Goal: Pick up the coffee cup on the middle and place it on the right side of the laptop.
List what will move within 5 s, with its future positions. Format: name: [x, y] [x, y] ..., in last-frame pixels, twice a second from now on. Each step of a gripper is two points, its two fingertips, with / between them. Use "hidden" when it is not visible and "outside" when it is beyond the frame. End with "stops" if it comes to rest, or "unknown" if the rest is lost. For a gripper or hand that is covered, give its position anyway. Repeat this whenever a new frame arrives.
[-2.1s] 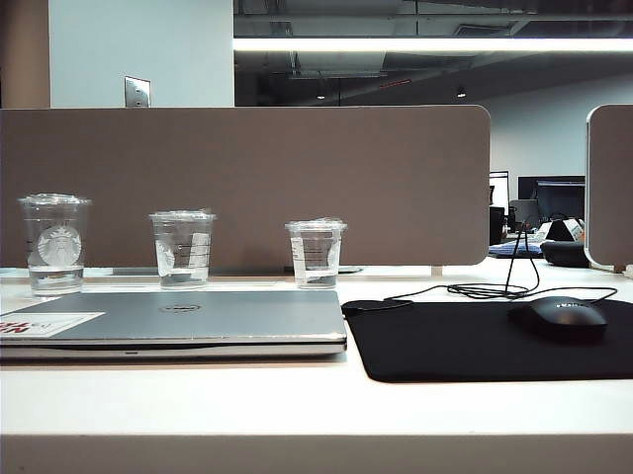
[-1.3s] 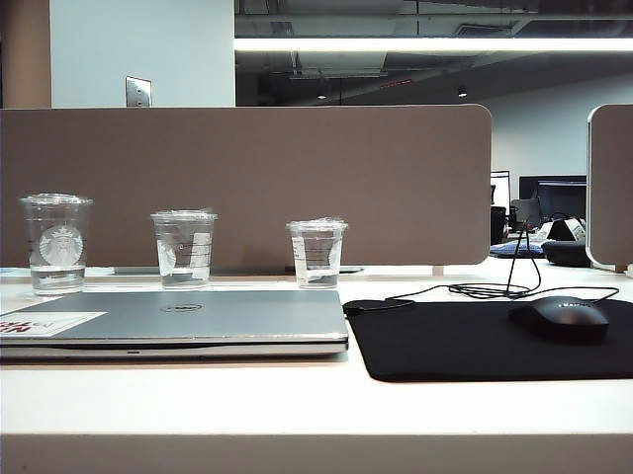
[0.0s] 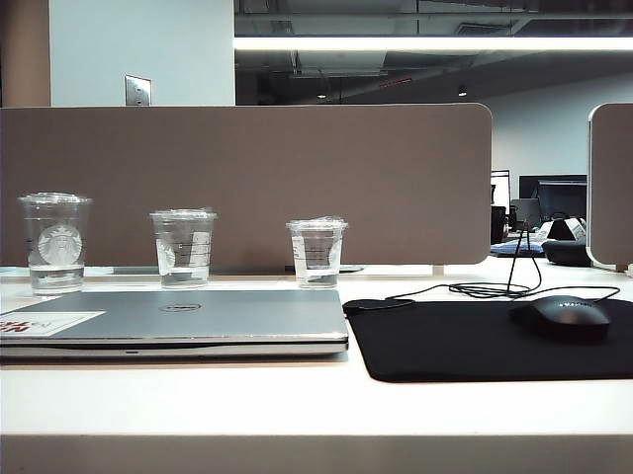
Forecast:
medium clear plastic lidded cup: [184, 249] [184, 249] [184, 249] [184, 249] [184, 249] [184, 249] [185, 249] [192, 249] [211, 210] [256, 135] [370, 133]
robot's left gripper: outside [92, 67]/[117, 62] [100, 164]/[152, 167] [124, 248]/[175, 249] [147, 250]/[195, 251] [163, 256]/[209, 258] [166, 246]/[212, 248] [179, 246]/[214, 247] [188, 232]/[222, 231] [239, 128]/[269, 116] [360, 129]/[395, 105]
robot's right gripper: outside [431, 57]/[431, 57] [384, 93]/[384, 93] [382, 114]/[382, 114] [382, 144]/[382, 144] [408, 165]/[408, 165] [410, 165]/[410, 165] [410, 165]/[410, 165] [412, 165]/[412, 165] [462, 127]/[462, 127] [483, 61]/[483, 61]

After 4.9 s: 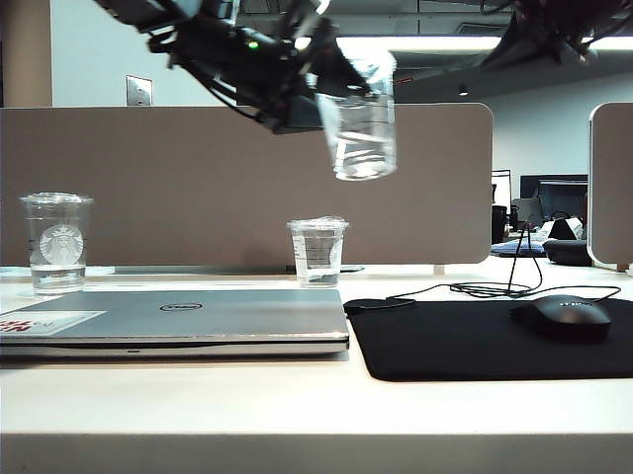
medium clear plastic lidded cup: [356, 113] [431, 227] [424, 260] stops
robot's left gripper: [343, 122]/[375, 97] [408, 223]/[458, 214] [396, 256]/[463, 253] [353, 240]/[426, 236] [282, 5]/[283, 4] outside [18, 48]/[19, 47] [7, 111]/[8, 111] [14, 178]/[16, 178] outside outside
robot's right gripper: [481, 72]/[481, 72] [493, 29]/[493, 29] [493, 31]/[493, 31] [490, 23]/[490, 23] [468, 4]/[468, 4] outside outside outside outside outside outside

